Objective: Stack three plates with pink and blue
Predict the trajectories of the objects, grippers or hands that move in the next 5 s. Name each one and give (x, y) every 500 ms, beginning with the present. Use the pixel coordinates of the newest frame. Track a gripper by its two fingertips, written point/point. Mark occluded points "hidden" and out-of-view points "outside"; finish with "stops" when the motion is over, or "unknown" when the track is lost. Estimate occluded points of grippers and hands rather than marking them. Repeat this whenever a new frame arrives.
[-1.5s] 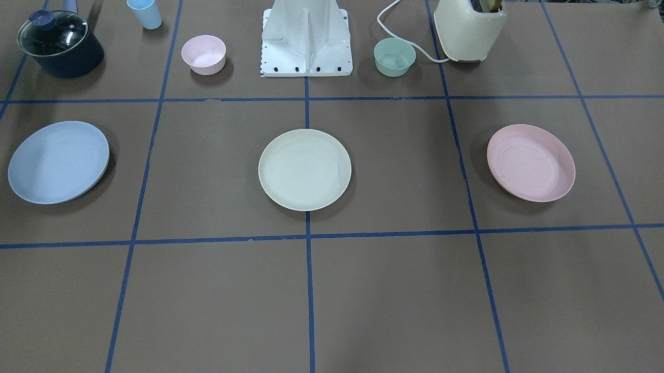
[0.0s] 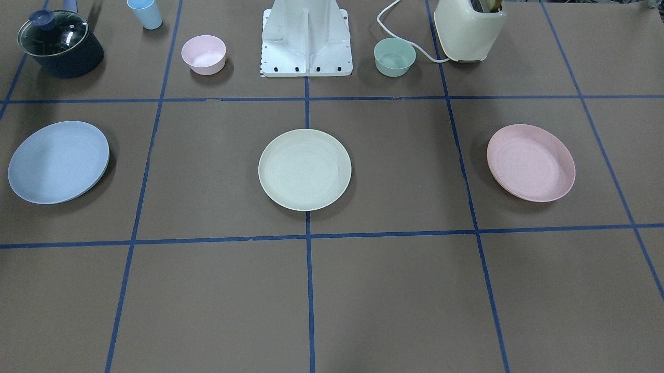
pink plate: (531, 163) (531, 163) (531, 163) (531, 163) (531, 163) (530, 162) (518, 159) (478, 148) (437, 136) (366, 142) (314, 154)
robot's left gripper: outside outside outside/(628, 131) (634, 156)/(599, 142) (599, 165)/(567, 157) (577, 167)/(559, 163) (560, 164)/(557, 163) (549, 153)/(548, 152) (504, 145)/(502, 144) (387, 150)/(385, 149) (348, 161)/(347, 161)

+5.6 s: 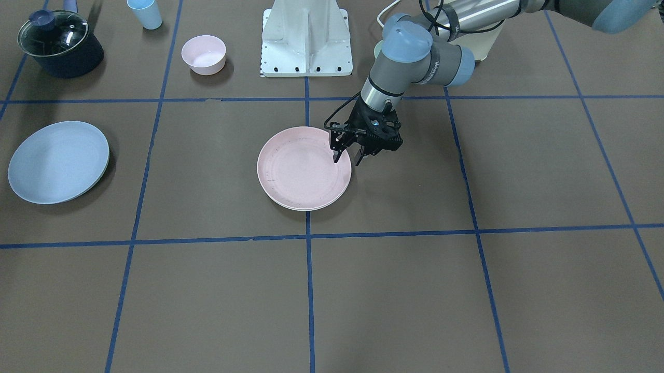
blue plate: (59, 162) (59, 162) (59, 162) (59, 162) (59, 162) (59, 162) (92, 162) (134, 163) (176, 164) (236, 166) (273, 167)
robot's left gripper: (355, 163)/(338, 160) (387, 152)/(352, 141) (456, 145)/(417, 128) (471, 145)/(432, 128) stops
robot's right gripper: outside outside (3, 136)/outside (19, 149)/outside (26, 153)/(1, 156) (30, 155)/(16, 157) (34, 159)/(31, 159) (65, 169)/(63, 170) (118, 163)/(117, 163) (209, 160)/(207, 160) (257, 148)/(255, 148)

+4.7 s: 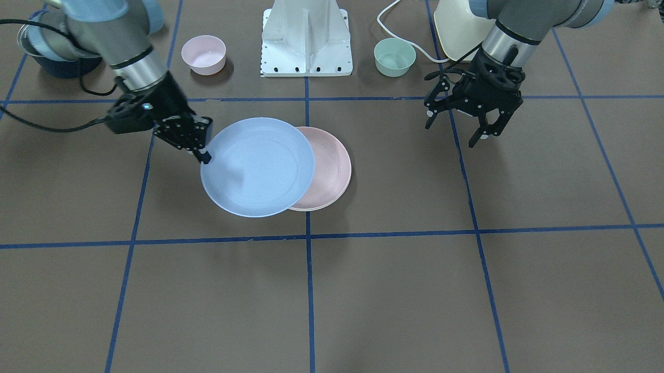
blue plate: (257, 167) (281, 167) (303, 168) stops
robot's left gripper: (468, 145)/(429, 127) (468, 145)/(429, 127) (468, 145)/(429, 127) (470, 145)/(431, 128) (498, 151)/(457, 132) (600, 154)/(552, 135) outside/(630, 135) outside outside/(663, 131) outside outside
robot's right gripper: (235, 155)/(234, 155) (260, 150)/(258, 150) (264, 154)/(257, 154) (252, 165)/(215, 163) (98, 178)/(45, 185) outside outside outside stops

